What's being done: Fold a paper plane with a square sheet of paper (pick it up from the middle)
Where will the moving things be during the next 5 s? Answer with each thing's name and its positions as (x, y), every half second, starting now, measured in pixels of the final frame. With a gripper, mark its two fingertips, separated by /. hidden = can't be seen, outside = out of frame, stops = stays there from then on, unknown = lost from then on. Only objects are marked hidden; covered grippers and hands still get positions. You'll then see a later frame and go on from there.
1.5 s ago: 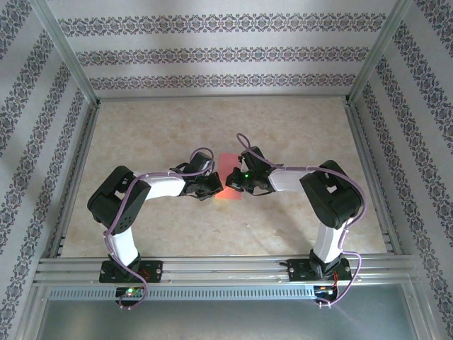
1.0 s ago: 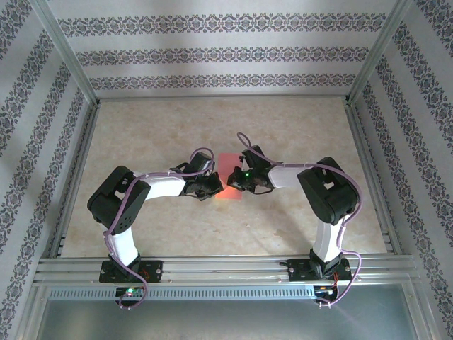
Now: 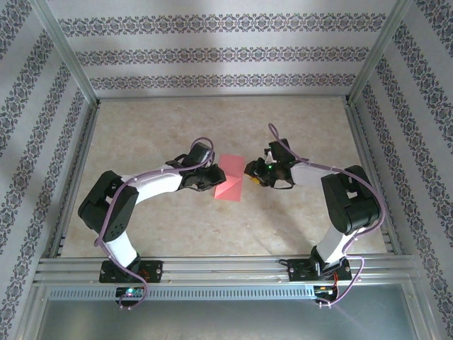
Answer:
pink folded paper sheet: (229, 177) (229, 177) (229, 177) (229, 177) (229, 177) (229, 176) (229, 174) (224, 162) (216, 148) (215, 150) (206, 153)
robot's left gripper: (221, 182)/(224, 180) (221, 178)/(221, 178) (219, 180)/(219, 180) (218, 180)/(218, 180) (218, 180)/(218, 180) (218, 180)/(218, 180) (214, 178)/(215, 178) (200, 170)/(210, 159) (212, 162)/(218, 152) (214, 158)/(216, 154) (212, 158)/(213, 158)
robot's right gripper: (245, 173)/(251, 178) (237, 176)/(243, 182) (235, 179)/(241, 185) (232, 179)/(238, 184) (232, 177)/(236, 182) (229, 176)/(232, 179) (229, 177)/(229, 177) (227, 154)/(227, 154) (221, 147)/(221, 147) (220, 150)/(220, 150) (228, 146)/(230, 152)

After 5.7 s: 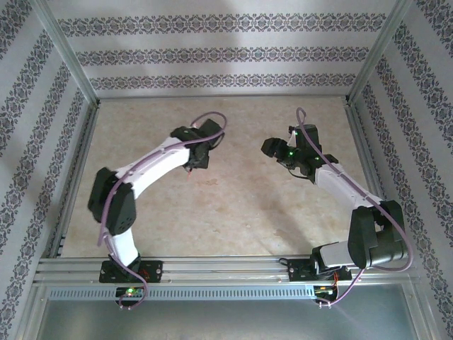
pink folded paper sheet: (193, 157) (193, 164) (193, 170) (196, 176) (212, 182) (220, 183) stops
robot's left gripper: (191, 161)/(192, 161) (200, 176)/(210, 180) (173, 177)/(192, 170) (156, 188)/(175, 174) (164, 189)/(182, 175) (189, 190)/(205, 177) (201, 192)/(211, 183) (209, 194)/(215, 189) (211, 193)/(217, 187) (213, 185)/(219, 180) (214, 185)/(216, 184)
robot's right gripper: (263, 147)/(275, 155) (267, 153)/(279, 161) (227, 169)/(235, 171) (196, 186)/(203, 187) (219, 194)/(225, 193) (221, 180)/(230, 181) stops

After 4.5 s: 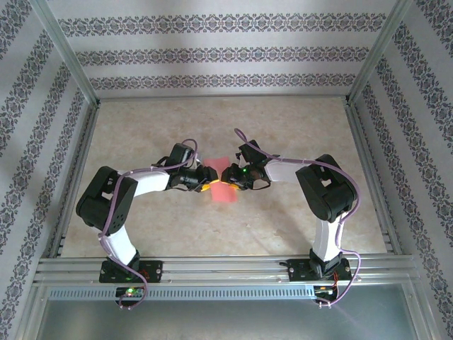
pink folded paper sheet: (221, 180) (219, 179) (218, 179) (216, 180) (214, 182) (212, 185) (209, 187) stops
robot's left gripper: (213, 184)/(219, 180) (214, 185)/(216, 184) (213, 181)/(213, 181) (212, 181)/(212, 181) (212, 181)/(212, 181) (192, 172)/(199, 165) (202, 175)/(207, 172) (204, 181)/(206, 180) stops
robot's right gripper: (223, 182)/(230, 185) (223, 181)/(230, 184) (223, 178)/(234, 172) (216, 201)/(223, 188) (219, 193)/(222, 188) (214, 200)/(214, 200) (207, 204)/(207, 204) (207, 202)/(208, 201) (210, 199)/(211, 198) stops

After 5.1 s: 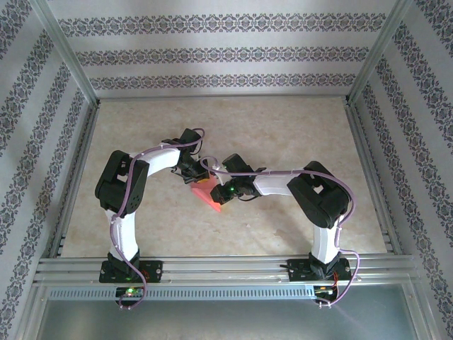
robot's left gripper: (207, 180)/(207, 180) (203, 176)/(205, 175) (199, 181)/(200, 181) (199, 181)/(199, 181) (192, 179)/(194, 178) (203, 187)/(204, 186) (202, 191)/(203, 191) stops

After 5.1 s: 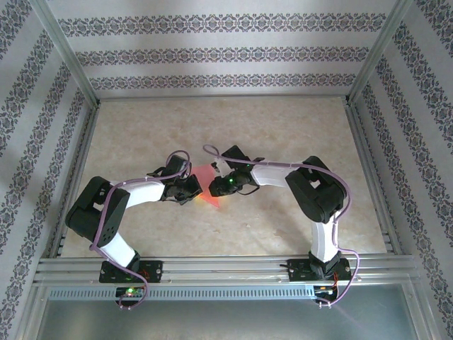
robot's left gripper: (200, 193)/(200, 193) (201, 192)/(201, 192) (201, 192)/(201, 192) (201, 192)/(201, 192) (200, 192)/(200, 192) (200, 192)/(200, 192) (200, 192)/(200, 192) (200, 192)/(201, 192) (206, 192)/(207, 191) (209, 196)/(210, 196) (206, 197)/(206, 197)
robot's right gripper: (212, 193)/(216, 192) (215, 189)/(217, 189) (211, 203)/(212, 202) (213, 204)/(214, 203) (213, 204)/(215, 204) (219, 211)/(220, 211) (216, 202)/(217, 202) (214, 206)/(215, 205) stops

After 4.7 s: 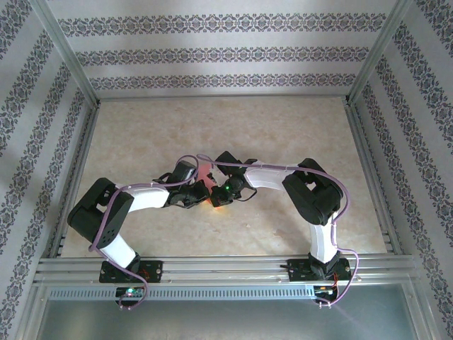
pink folded paper sheet: (205, 183) (202, 183) (199, 183) (202, 182) (209, 180) (217, 177) (217, 177) (218, 177) (218, 176) (215, 175) (214, 174)
robot's left gripper: (208, 197)/(209, 197) (200, 195)/(200, 195) (176, 193)/(177, 193) (197, 181)/(198, 181) (218, 183)/(218, 183) (216, 188)/(216, 187) (217, 186)/(217, 186) (217, 184)/(217, 184) (219, 189)/(220, 189) (210, 184)/(210, 184) (193, 175)/(194, 174)
robot's right gripper: (214, 206)/(214, 206) (214, 205)/(214, 205) (213, 205)/(213, 205) (224, 200)/(224, 200) (226, 198)/(227, 198) (225, 193)/(226, 193) (224, 193)/(225, 193) (225, 196)/(225, 196) (225, 196)/(225, 196) (223, 195)/(223, 195) (222, 194)/(222, 194)

